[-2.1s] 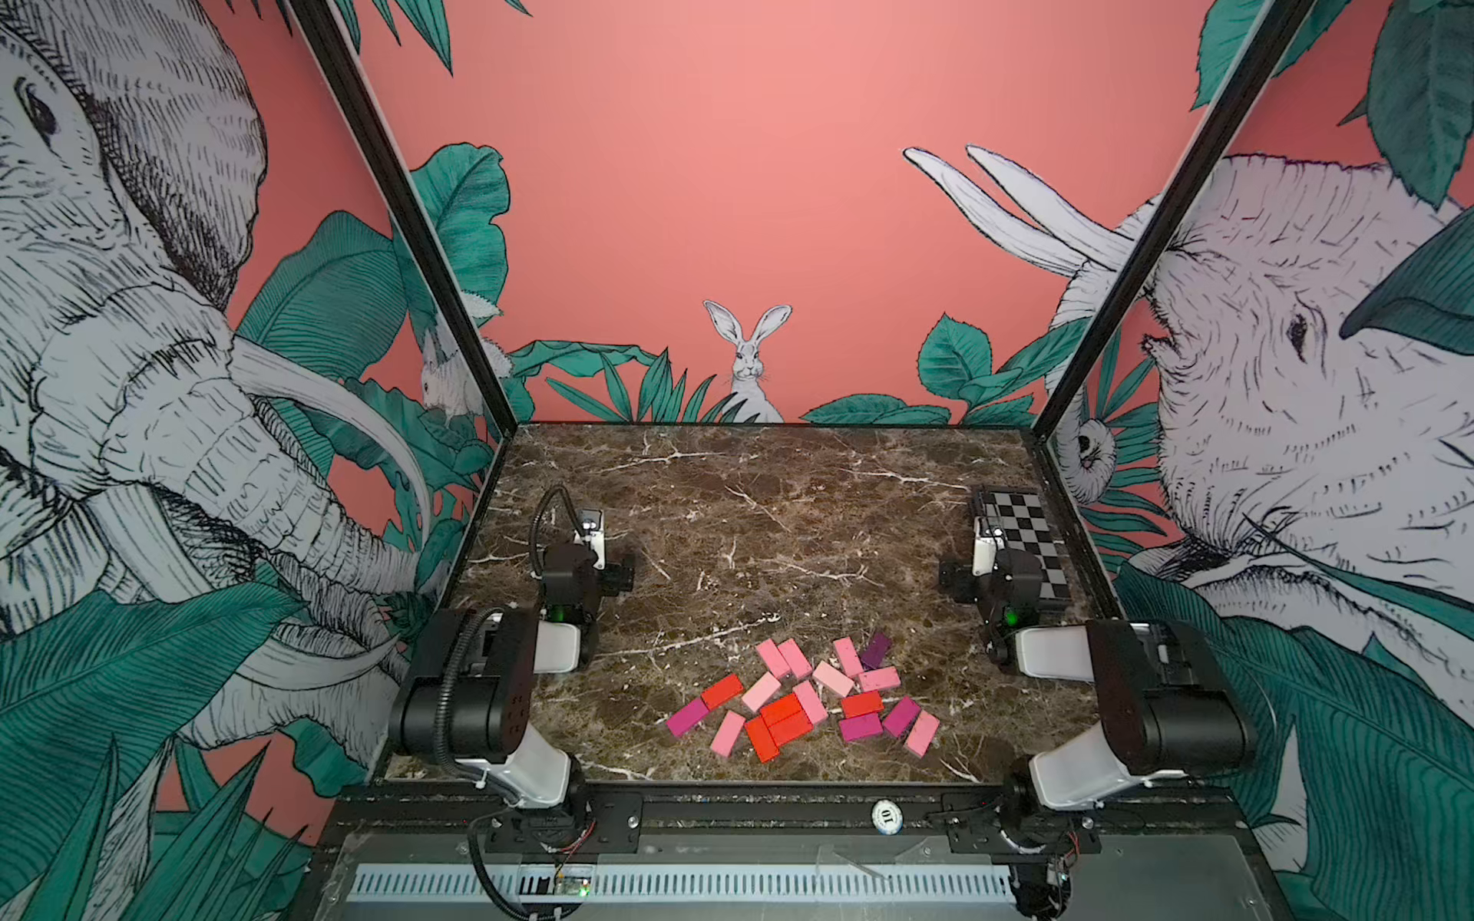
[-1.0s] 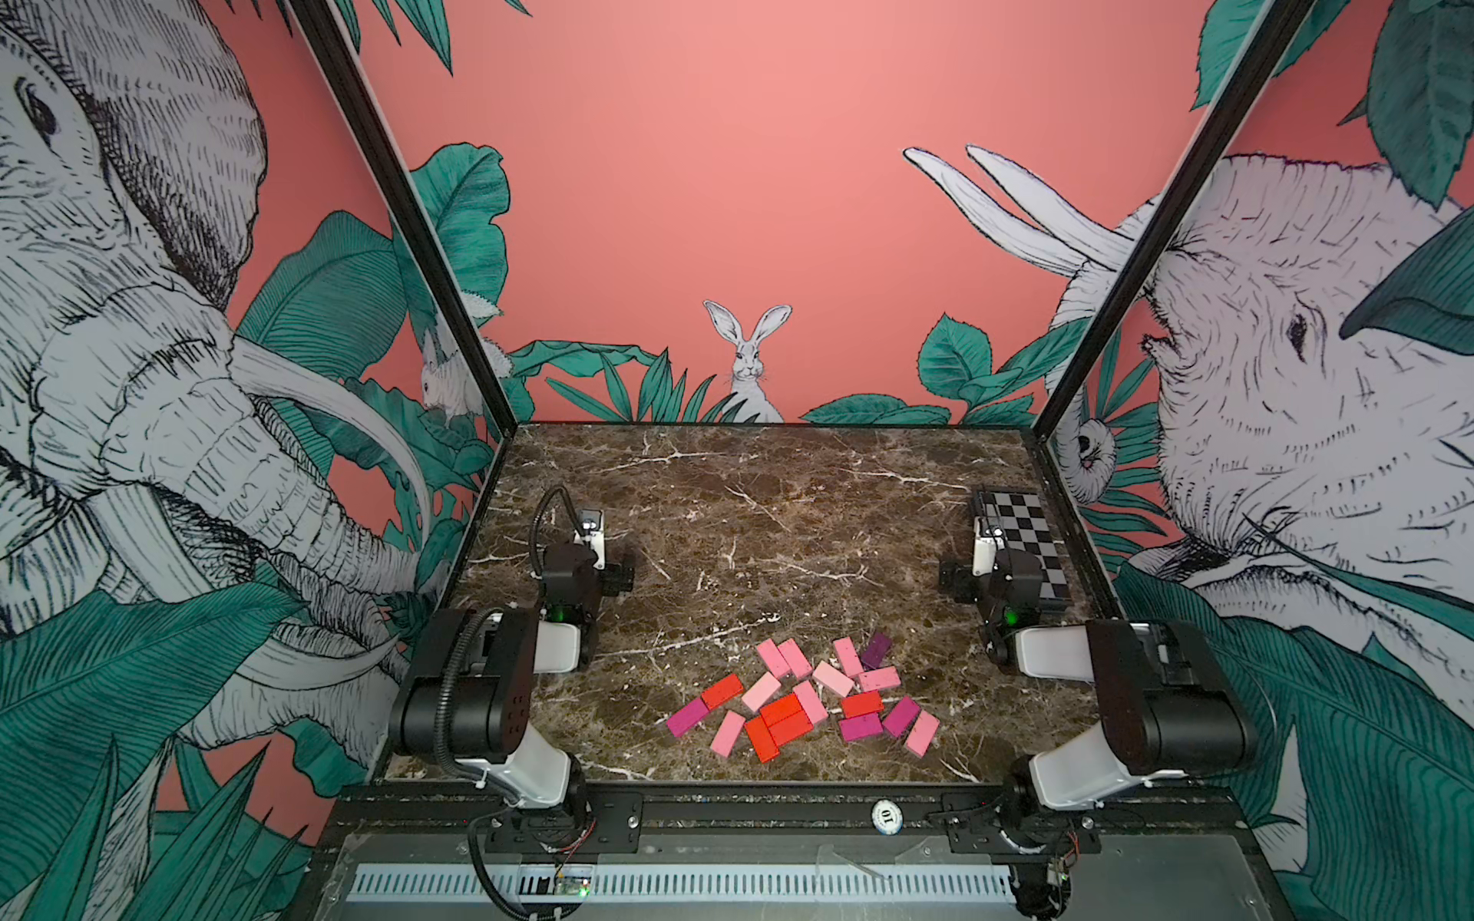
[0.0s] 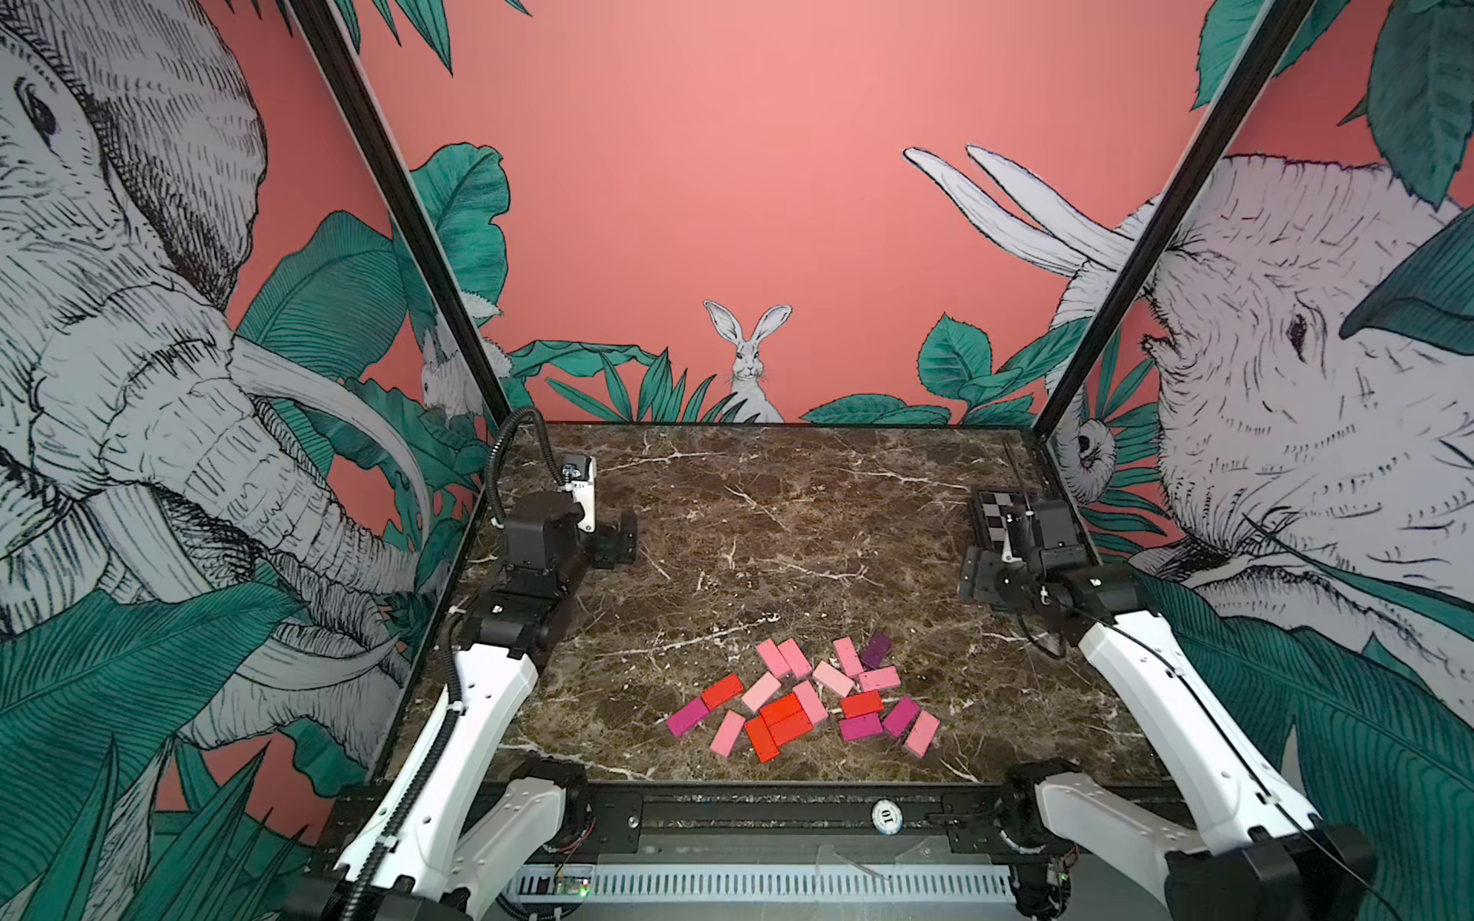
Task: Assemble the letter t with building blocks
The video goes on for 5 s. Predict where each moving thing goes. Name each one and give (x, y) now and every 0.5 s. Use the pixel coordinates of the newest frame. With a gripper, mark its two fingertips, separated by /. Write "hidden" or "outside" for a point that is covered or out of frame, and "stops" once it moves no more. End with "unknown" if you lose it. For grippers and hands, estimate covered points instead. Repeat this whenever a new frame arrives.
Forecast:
pink block: (921, 732) (921, 735) (921, 737) (922, 740) (925, 743) (928, 746) (926, 748) (921, 735) (914, 716) (908, 616) (889, 544)
left gripper: (629, 553)/(631, 520) (638, 564)/(643, 533) (647, 576)/(654, 545) (655, 584)/(664, 554) (658, 579)/(667, 549) (661, 578)/(672, 546) (661, 582)/(672, 551) (660, 584)/(671, 554) (659, 587)/(668, 555) (646, 592)/(655, 560) (643, 601)/(652, 569)
right gripper: (963, 592)/(970, 555) (943, 639)/(961, 618) (923, 687)/(953, 682) (909, 726)/(948, 732) (915, 729)/(954, 730) (912, 739)/(951, 737) (905, 741)/(944, 739) (903, 731)/(935, 728) (903, 716)/(926, 714) (896, 618)/(919, 613) (877, 542)/(898, 538)

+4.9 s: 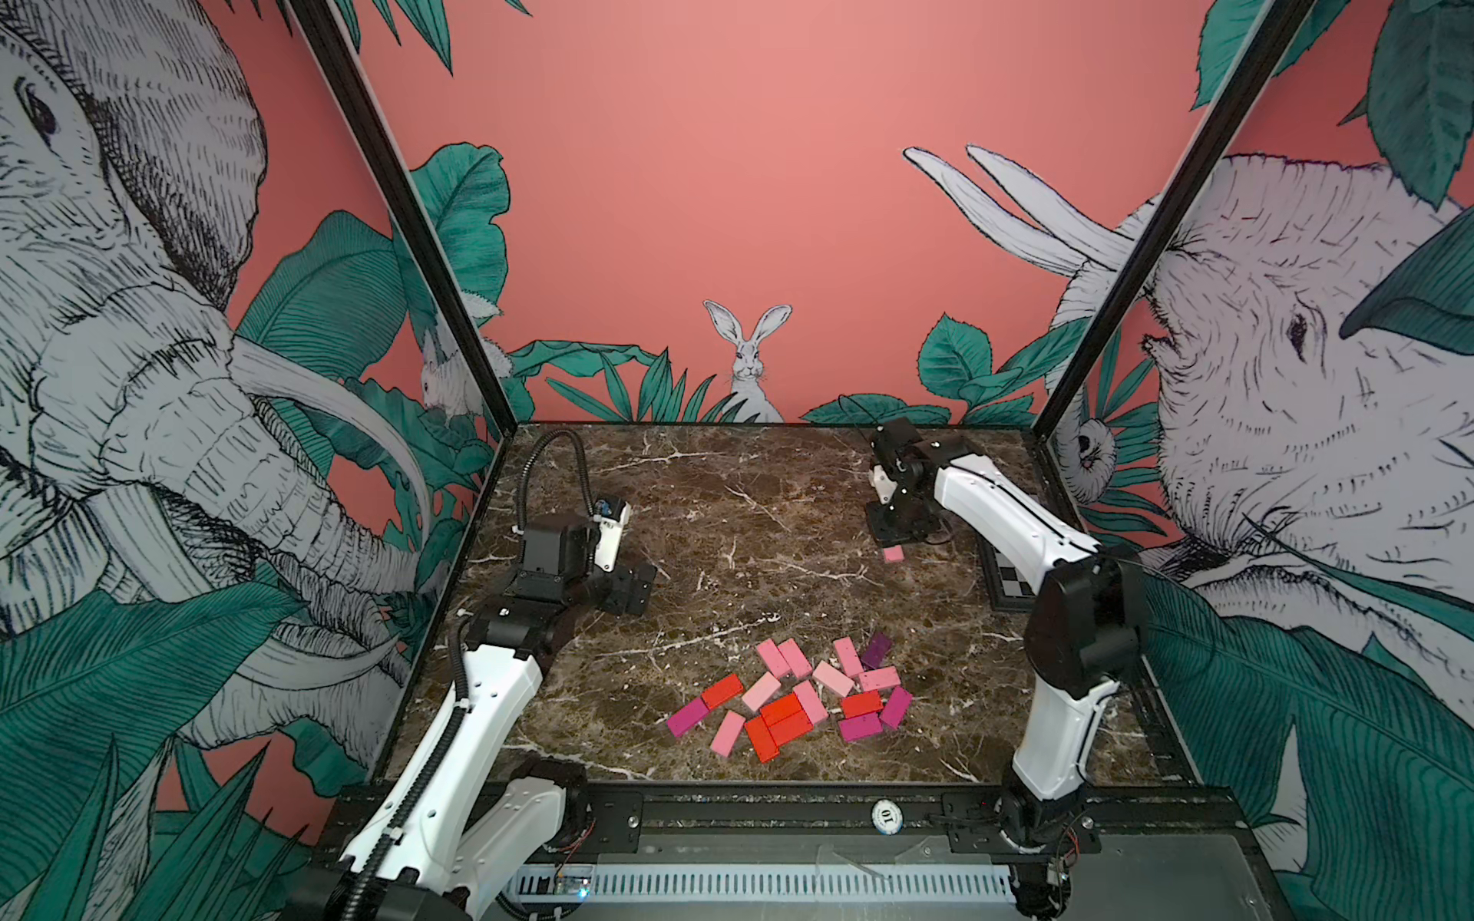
pink block: (891, 548) (877, 530) (880, 522) stops
right gripper: (880, 546)/(900, 541) (866, 527)/(887, 525) (868, 520)/(889, 518) stops

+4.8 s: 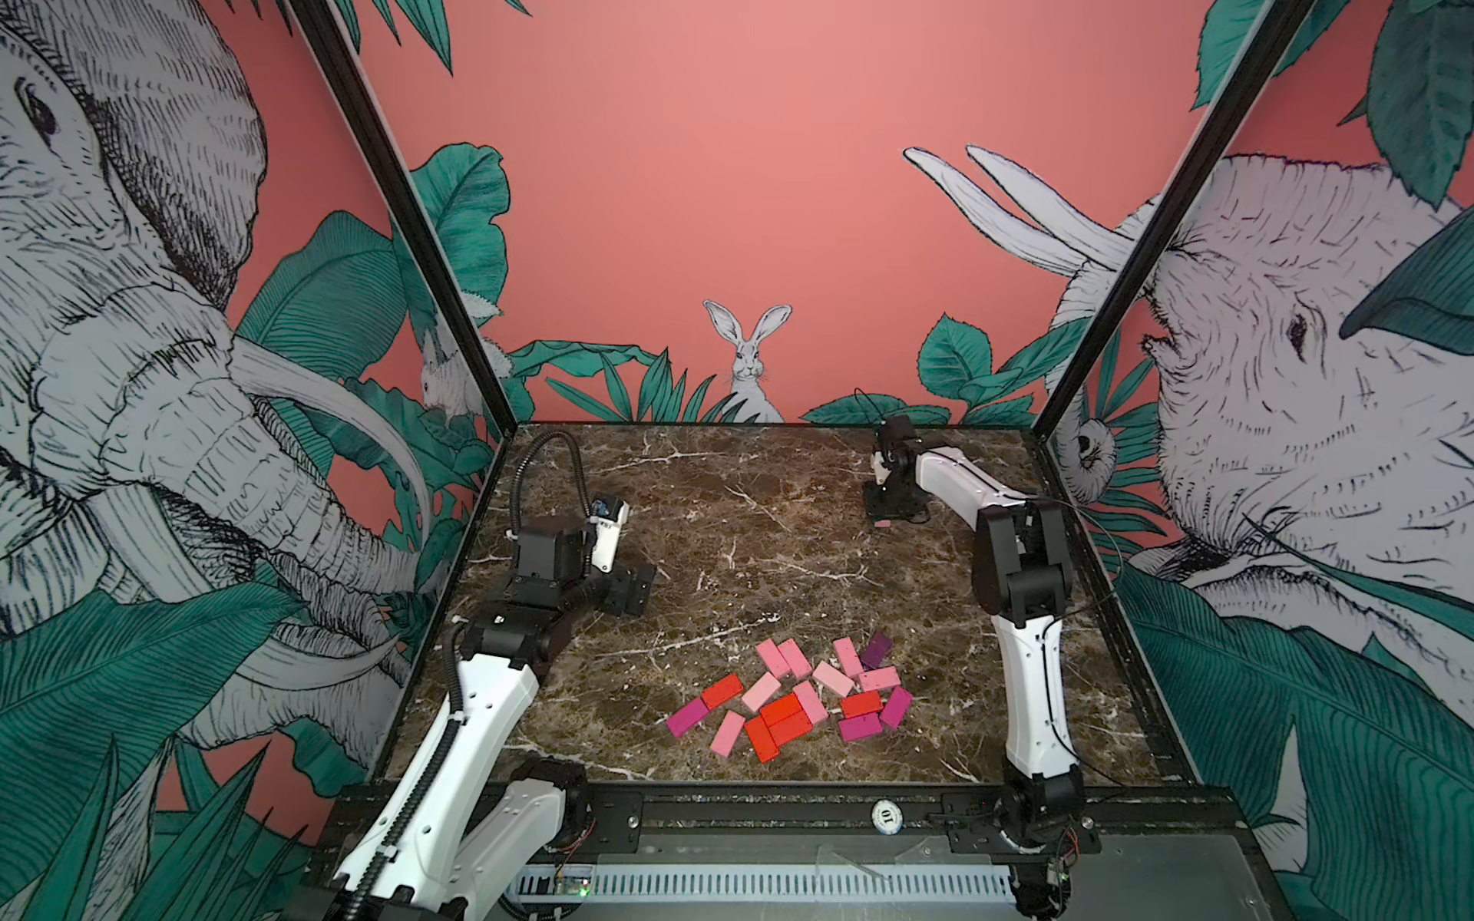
right gripper: (868, 516)/(900, 516) (868, 517)/(900, 517) (868, 518)/(900, 518) (865, 521)/(898, 521) (863, 529)/(898, 529) (886, 573)/(921, 573) (869, 639)/(907, 639) (861, 645)/(895, 645) (862, 619)/(884, 615) (858, 560)/(866, 547) (852, 530)/(854, 513)

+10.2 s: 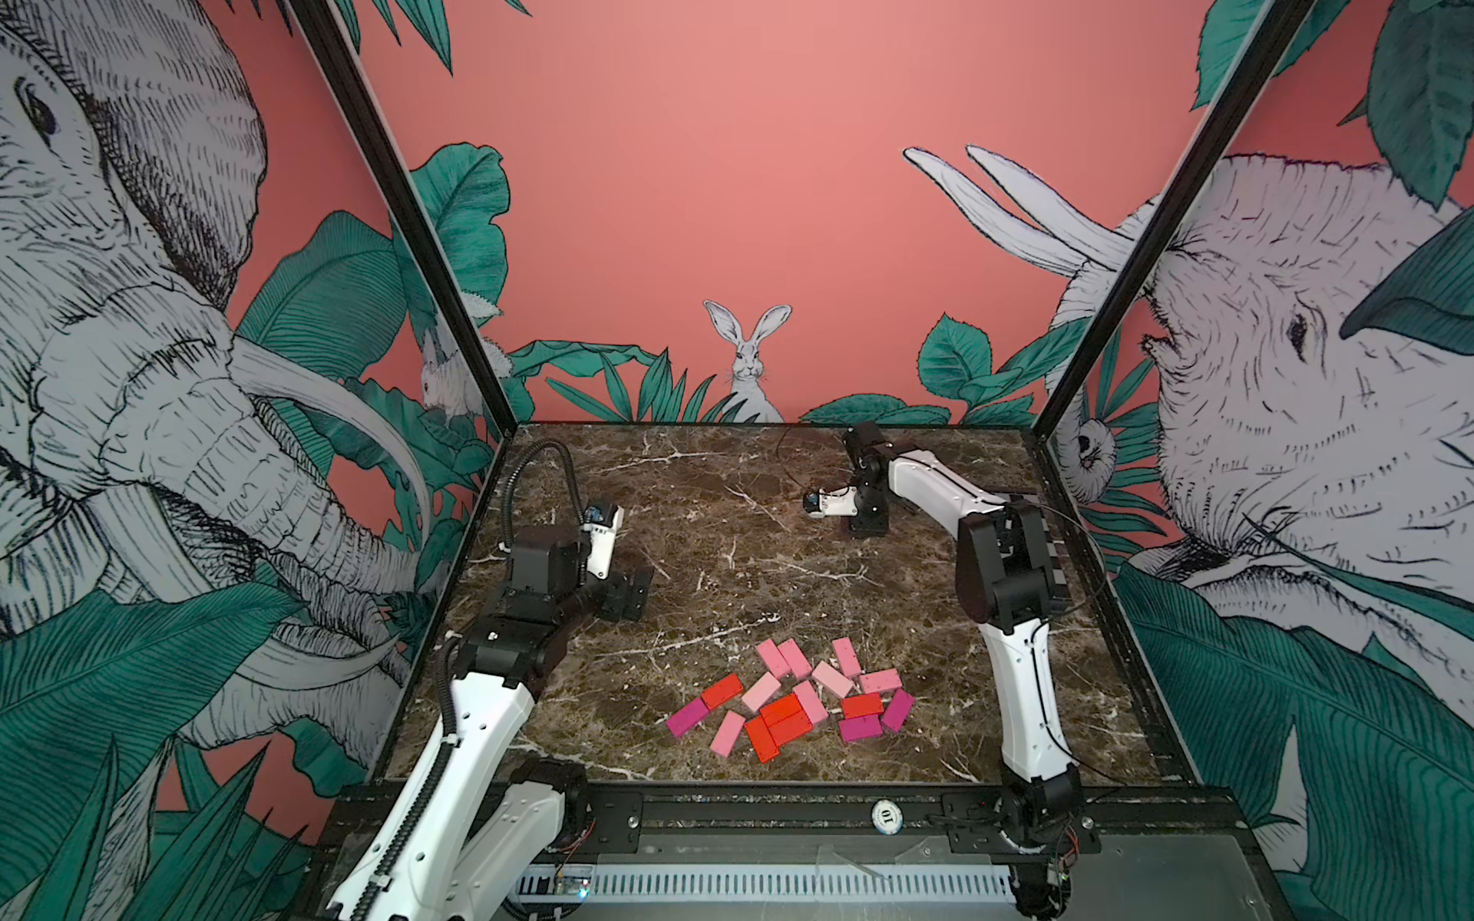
pink block: (848, 656) (848, 656) (848, 656) (848, 656) (848, 656) (848, 656) hidden hidden hidden hidden (924, 518)
right gripper: (861, 536)/(861, 509) (862, 525)/(872, 500) (872, 561)/(895, 543) (853, 646)/(885, 632) (837, 659)/(868, 648) (839, 659)/(861, 650) (840, 654)/(861, 646) (864, 614)/(882, 605) (903, 549)/(915, 536) (923, 527)/(929, 513) (933, 527)/(933, 511)

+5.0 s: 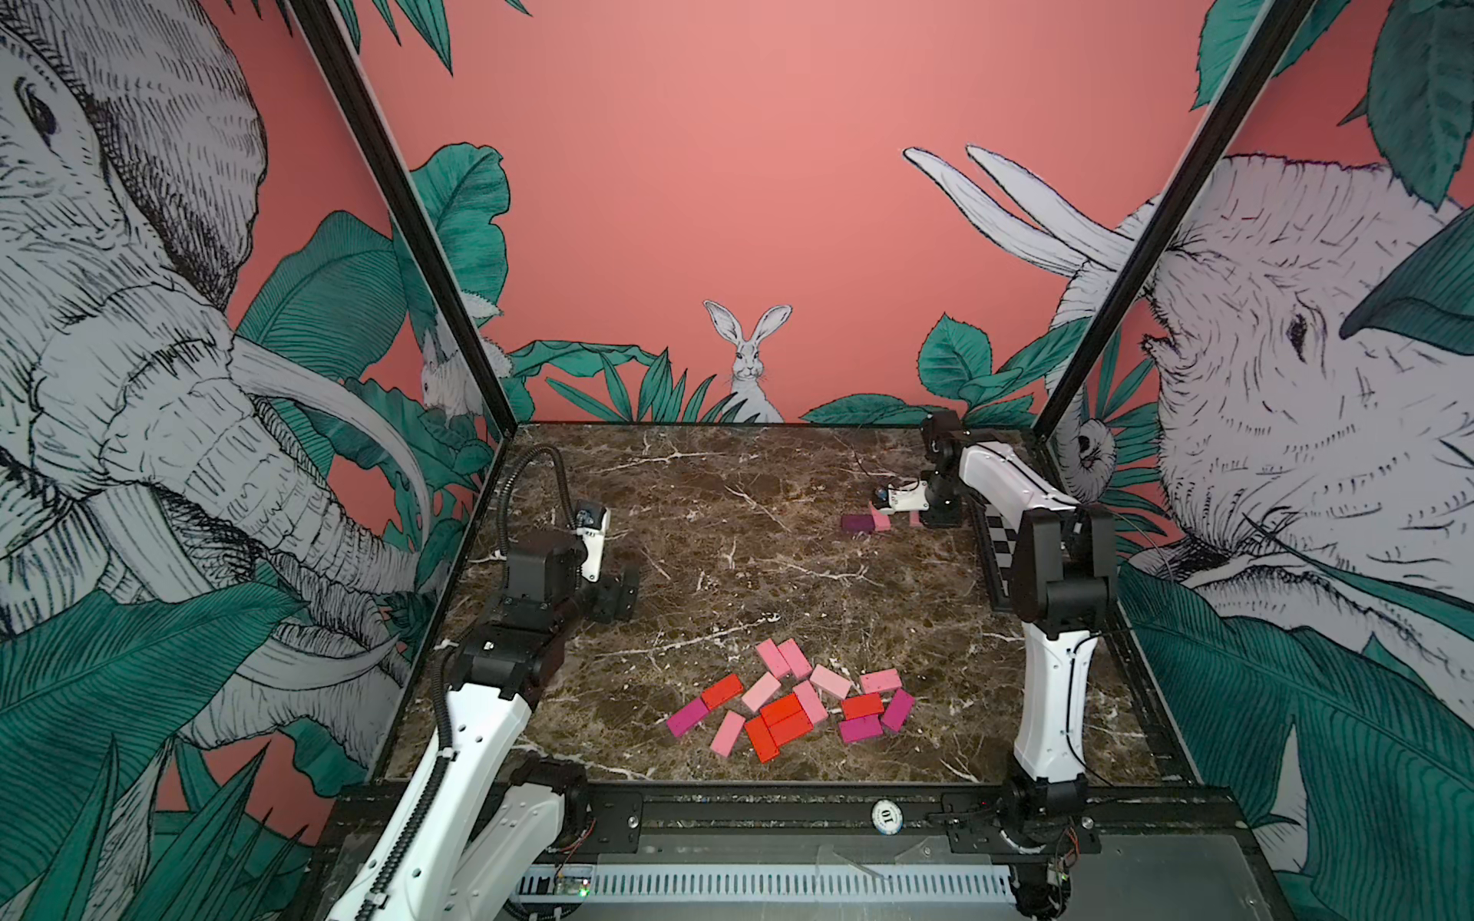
right gripper: (933, 527)/(933, 511) (924, 531)/(924, 513) (912, 532)/(912, 513) (910, 532)/(910, 513) (910, 532)/(910, 513) (910, 532)/(910, 513) (910, 532)/(910, 513) (910, 534)/(910, 511) (910, 522)/(914, 496) (912, 492)/(924, 469) (910, 523)/(933, 502)

